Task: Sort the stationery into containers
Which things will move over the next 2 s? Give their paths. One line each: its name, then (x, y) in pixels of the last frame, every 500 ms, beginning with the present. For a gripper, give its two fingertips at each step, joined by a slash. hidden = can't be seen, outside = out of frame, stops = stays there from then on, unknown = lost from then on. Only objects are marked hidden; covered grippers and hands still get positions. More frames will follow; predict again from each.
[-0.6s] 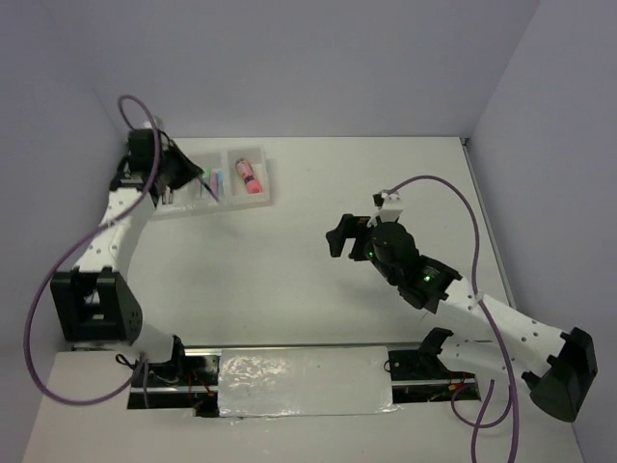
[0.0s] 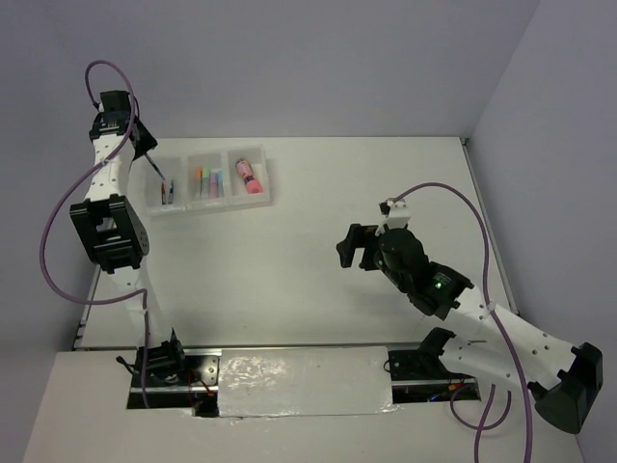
dark blue pen: (154, 166) (159, 188) stops
robot's left gripper: (140, 154)/(151, 146) (132, 156)/(158, 138) (142, 225)/(174, 210) (147, 249)/(181, 241) (150, 252)/(184, 244)
robot's right gripper: (339, 244)/(371, 242) (339, 239)/(371, 237) (385, 221)/(422, 219) (414, 240)/(454, 239) (422, 247)/(461, 247)

